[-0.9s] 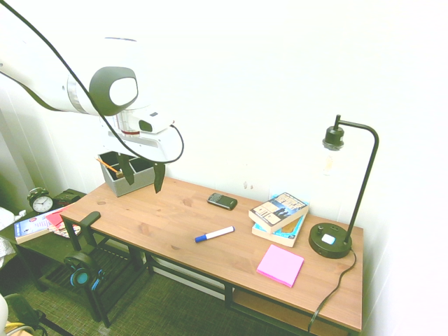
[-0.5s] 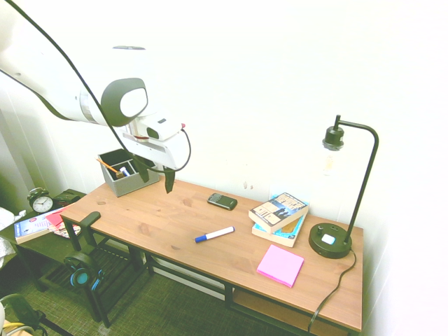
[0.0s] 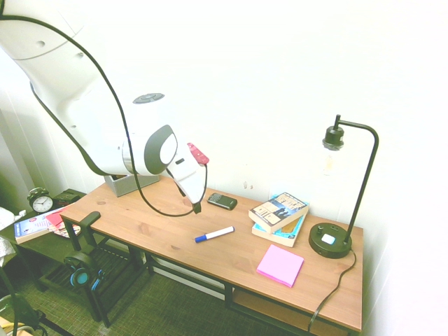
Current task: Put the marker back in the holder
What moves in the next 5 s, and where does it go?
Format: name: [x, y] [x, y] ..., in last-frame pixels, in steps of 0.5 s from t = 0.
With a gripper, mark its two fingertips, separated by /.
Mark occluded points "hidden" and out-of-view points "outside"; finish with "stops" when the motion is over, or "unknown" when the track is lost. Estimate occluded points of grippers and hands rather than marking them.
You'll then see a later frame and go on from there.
white marker with blue cap: [215, 234] [215, 234] [215, 234] [215, 234] [214, 233] [206, 222] [191, 203] [152, 155] [134, 141] [137, 151] [138, 157]
gripper: [198, 209]/[186, 194] [203, 226]/[194, 208] [205, 240]/[197, 222] [206, 239]/[199, 222] [207, 237]/[203, 227] [206, 233]/[204, 230] [184, 204]/[183, 203] [147, 151]/[147, 149] [129, 137]/[129, 135] [130, 147]/[131, 145] [134, 155]/[135, 154]

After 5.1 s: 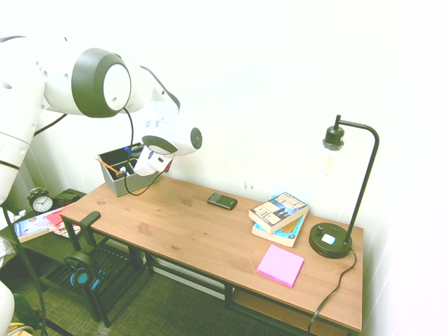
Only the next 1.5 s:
gripper: [134, 156]/[134, 154] [135, 154]/[136, 152] [119, 148]/[121, 139] [139, 148]/[131, 129]

